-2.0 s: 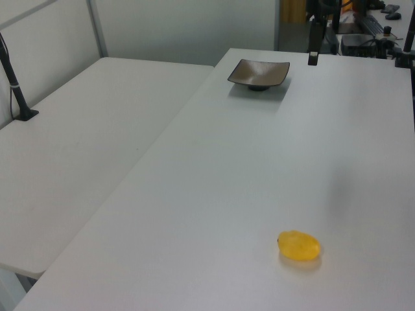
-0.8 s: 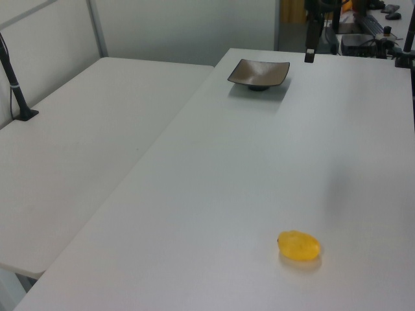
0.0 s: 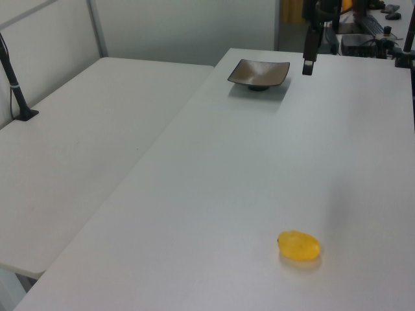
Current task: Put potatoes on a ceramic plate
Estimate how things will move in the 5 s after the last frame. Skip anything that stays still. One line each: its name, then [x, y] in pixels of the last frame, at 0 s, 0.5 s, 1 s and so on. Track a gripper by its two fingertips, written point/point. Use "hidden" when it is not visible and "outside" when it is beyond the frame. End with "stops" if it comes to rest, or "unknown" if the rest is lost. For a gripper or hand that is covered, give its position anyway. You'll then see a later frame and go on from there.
yellow potato: [299, 246] [299, 246] [299, 246] [299, 246] [299, 246] [299, 246] [299, 246] [298, 246] [294, 225] [297, 159] [310, 93]
gripper: [311, 63]/[307, 76] [318, 87]/[314, 102] [316, 131]/[314, 151] [309, 182]/[306, 206] [302, 209]/[297, 235] [300, 221]/[296, 249] [301, 232]/[298, 260] [300, 244]/[297, 263] [296, 237]/[293, 255] [294, 151]/[288, 165] [314, 94]/[310, 104]

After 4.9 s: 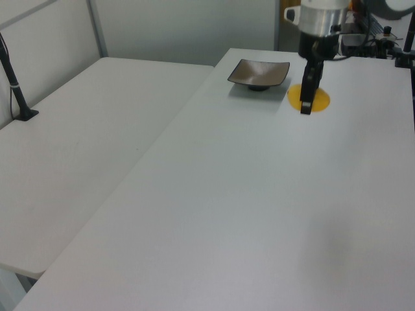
yellow potato: [309, 98] [314, 74] [315, 47] [297, 37] [279, 33] [269, 43] [263, 61] [262, 71] [261, 75] stops
gripper: [309, 103]/[305, 114] [316, 76]/[314, 85] [314, 54]/[313, 61] [297, 41]/[294, 47] [277, 36]/[272, 44] [269, 44]/[263, 52] [265, 63]/[259, 71] [266, 68]/[260, 77] [269, 62]/[260, 75] [273, 35]/[264, 49] [296, 25]/[289, 36]

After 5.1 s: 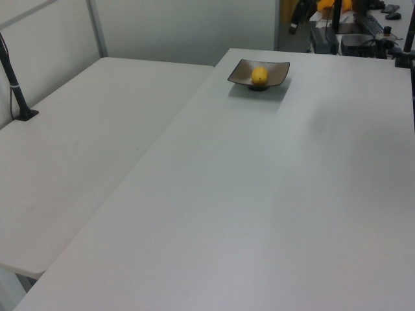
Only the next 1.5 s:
gripper: [300, 23]/[292, 34] [320, 15]/[311, 23] [323, 25]/[313, 33] [319, 38]/[313, 47]

